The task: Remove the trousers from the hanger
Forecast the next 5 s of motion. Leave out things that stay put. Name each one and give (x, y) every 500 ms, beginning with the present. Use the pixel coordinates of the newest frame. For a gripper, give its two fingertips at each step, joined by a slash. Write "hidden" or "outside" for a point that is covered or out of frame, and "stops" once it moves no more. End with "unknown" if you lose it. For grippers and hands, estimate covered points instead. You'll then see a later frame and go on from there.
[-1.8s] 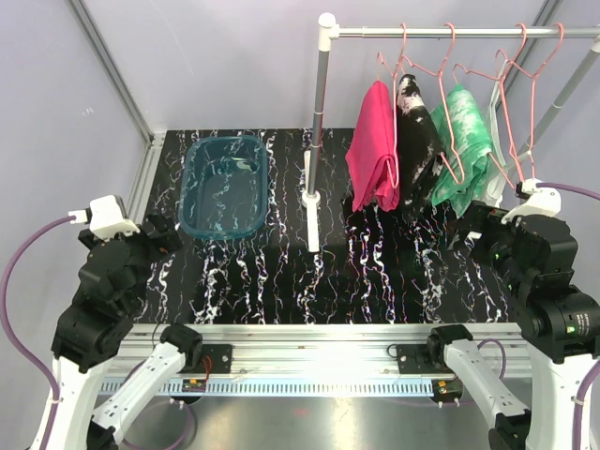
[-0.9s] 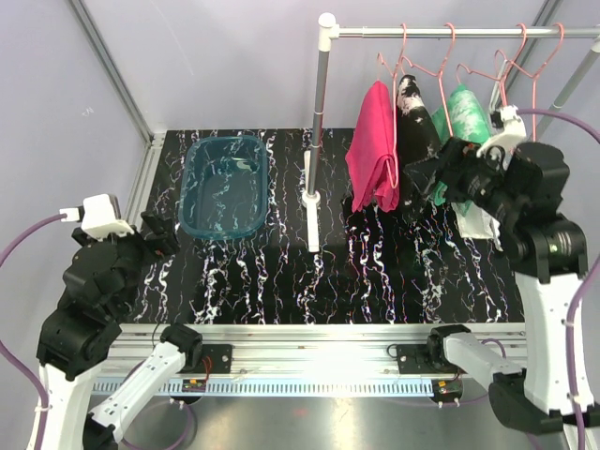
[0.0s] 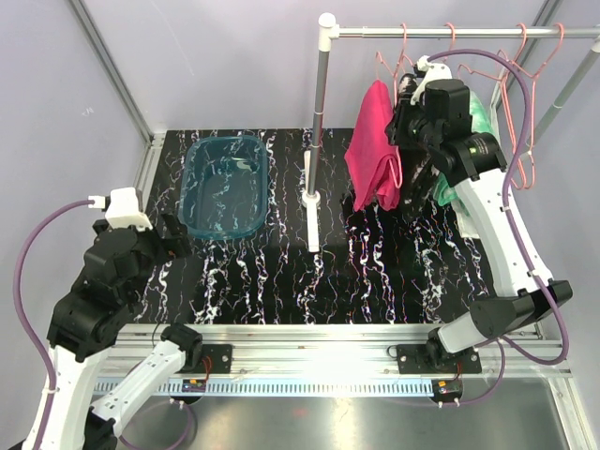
pink trousers: (374, 150) (375, 147) (381, 146) (386, 153) (387, 177) (390, 200) (394, 212) (395, 214) (395, 213) (391, 211) (369, 206)
pink hanger: (393, 105) (394, 103) (400, 92) (404, 92) (407, 116) (411, 146) (416, 162) (418, 164) (419, 163) (414, 166) (395, 178)
robot's left gripper: (144, 231)/(185, 225) (151, 232)/(192, 227) (174, 225)/(212, 222) (194, 220)/(229, 222) (252, 197)/(287, 209) (320, 204)/(360, 225) (362, 214)/(401, 239) (388, 220)/(424, 244) (391, 218)/(419, 236) (404, 217)/(405, 218) (364, 199)/(366, 200)
robot's right gripper: (388, 130)/(399, 130) (390, 126)/(391, 126) (397, 109)/(398, 109) (399, 100)/(399, 100) (405, 134)/(406, 134) (405, 162)/(405, 162) (410, 180)/(410, 180) (410, 180)/(410, 180) (411, 180)/(411, 180) (408, 181)/(408, 181) (397, 200)/(397, 200)

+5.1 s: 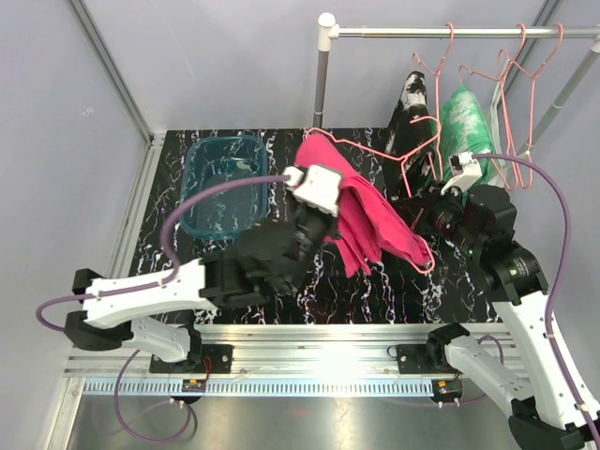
pink trousers: (361, 204) (292, 155) (217, 142) (179, 177) (186, 185) (208, 187) (219, 190) (225, 191) stops
pink hanger: (388, 183) (385, 192) (390, 187) (403, 196) (417, 209) (422, 218) (422, 221) (419, 221) (417, 221) (414, 222) (411, 223)
robot's left gripper: (340, 181)/(342, 181) (273, 114)/(276, 115) (197, 106)/(199, 106) (163, 149)/(165, 149) (176, 156)/(178, 156) (215, 156)/(216, 156) (235, 151)/(237, 152) (235, 167)/(248, 168) (220, 142)/(248, 134) (232, 171)/(254, 159) (224, 180)/(246, 167)
robot's right gripper: (395, 204)/(395, 204) (385, 214)/(385, 214) (396, 204)/(396, 204) (412, 216)/(413, 216) (429, 229)/(429, 229) (435, 240)/(436, 239) (434, 241)/(435, 241) (430, 242)/(430, 242) (428, 241)/(429, 241) (426, 242)/(426, 242) (424, 243)/(424, 243)

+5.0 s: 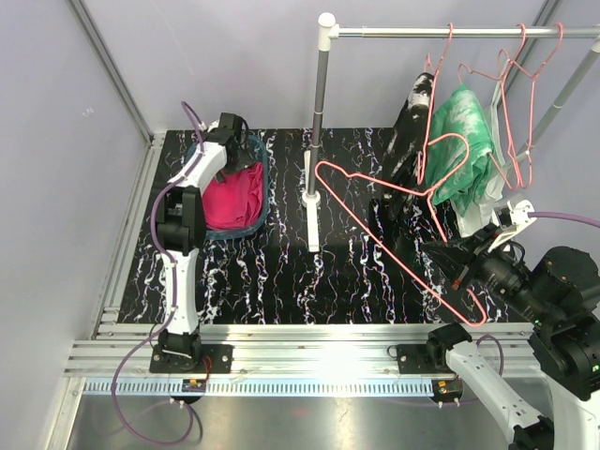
pink hanger: (411, 223) (411, 225) (410, 226) (420, 206) (420, 158) (402, 102) (371, 93) (362, 99) (364, 104) stops
robot's left gripper: (225, 180)/(247, 168) (216, 164)/(239, 146) (187, 191)/(209, 170) (197, 225)/(217, 204) (187, 190)/(209, 166) (177, 199)/(208, 184) (173, 215)/(207, 205) (174, 217)/(208, 207) (170, 215)/(204, 204) (165, 214)/(199, 202) (164, 219)/(198, 209)
robot's right gripper: (424, 243)/(424, 243) (424, 244)/(424, 244) (423, 246)/(423, 246) (428, 232)/(429, 232) (431, 180)/(432, 180) (419, 120)/(419, 120) (374, 118)/(375, 118) (363, 122)/(373, 121) (382, 140)/(425, 137) (413, 122)/(460, 127) (409, 118)/(452, 122)

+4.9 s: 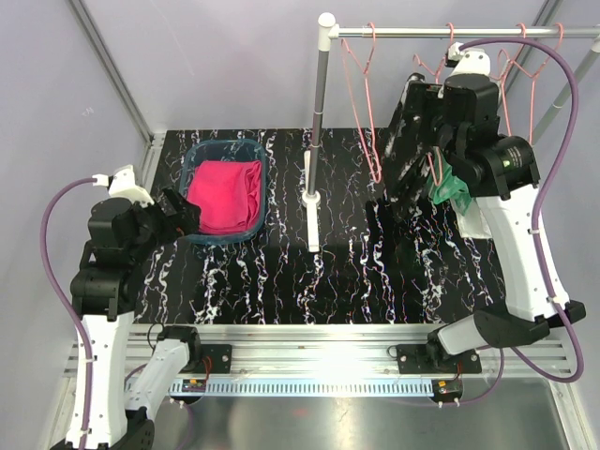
pink hanger: (365, 105) (368, 106) (364, 104) (357, 101) (354, 98) (360, 99) (366, 101) (361, 101) stops
black and white patterned trousers: (408, 146) (408, 146) (407, 147) (404, 151) (403, 156) (410, 161) (417, 167) (424, 186) (430, 199) (427, 200) (422, 202)
pink hanger: (433, 105) (433, 105) (432, 104) (429, 98) (429, 94) (441, 104) (454, 115) (464, 143) (472, 167) (469, 170) (463, 168)
robot's left gripper: (164, 218)/(198, 207) (164, 220)/(198, 209) (164, 220)/(199, 209) (172, 214)/(206, 205) (198, 197)/(232, 197) (233, 180)/(269, 188) (307, 170)/(349, 195) (402, 203)/(440, 235) (429, 210)/(452, 227) (423, 207)/(446, 224) (412, 201)/(441, 222)
robot's right gripper: (406, 118)/(449, 123) (419, 135)/(434, 136) (426, 132)/(427, 132) (426, 118)/(426, 118) (426, 111)/(427, 111) (434, 100)/(435, 100) (449, 127)/(450, 127) (457, 176)/(457, 176) (464, 194)/(465, 194) (463, 193)/(464, 194) (456, 190)/(457, 190)

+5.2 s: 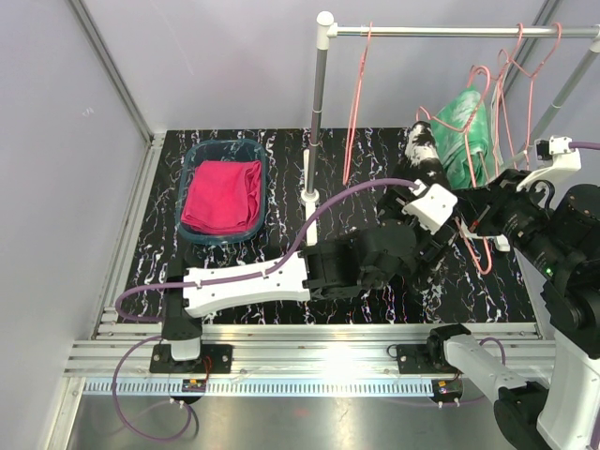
black and white patterned trousers: (421, 202) (417, 197) (412, 197) (399, 193) (414, 192) (421, 196) (423, 192) (423, 193) (423, 192) (427, 189) (419, 204)
pink hanger: (460, 168) (459, 168) (459, 174) (460, 168) (462, 164) (465, 169) (470, 168) (469, 168) (468, 168) (472, 167) (456, 184)
robot's left gripper: (411, 199)/(440, 220) (423, 202)/(433, 208) (426, 204)/(427, 205) (415, 195)/(425, 202) (418, 194)/(433, 205) (418, 197)/(441, 214) (425, 204)/(443, 217) (414, 208)/(434, 223) (411, 204)/(427, 215) (431, 197)/(437, 201) (425, 191)/(427, 192)
robot's right gripper: (454, 191)/(455, 191) (451, 194)/(451, 194) (452, 198)/(453, 198) (455, 191)/(455, 191) (455, 189)/(455, 189) (454, 192)/(455, 192) (459, 192)/(460, 192) (461, 191)/(461, 191) (458, 192)/(458, 192) (459, 193)/(460, 193) (449, 206)/(450, 206)

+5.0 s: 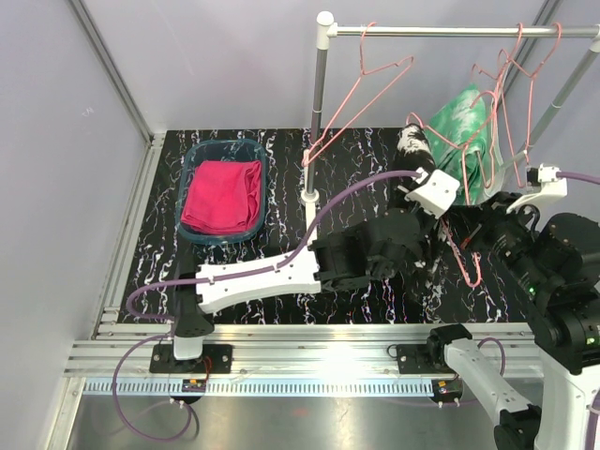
black and white patterned trousers: (419, 204) (409, 194) (326, 127) (223, 123) (163, 166) (188, 174) (209, 182) (214, 187) (215, 189) (218, 189) (224, 190)
pink hanger: (456, 184) (452, 205) (442, 215) (442, 215) (443, 214) (442, 216) (442, 216) stops
robot's left gripper: (425, 191)/(427, 192) (410, 146)/(413, 148) (323, 49)/(326, 50) (193, 61)/(196, 61) (133, 115)/(135, 115) (174, 127)/(176, 128) (211, 145)/(213, 145) (221, 178)/(222, 178) (224, 183)/(225, 183) (228, 188)/(236, 190) (207, 159)/(240, 157)
robot's right gripper: (449, 206)/(450, 206) (443, 228)/(444, 229) (439, 243)/(440, 243) (442, 240)/(442, 240) (443, 240)/(444, 240) (444, 241)/(444, 242) stops

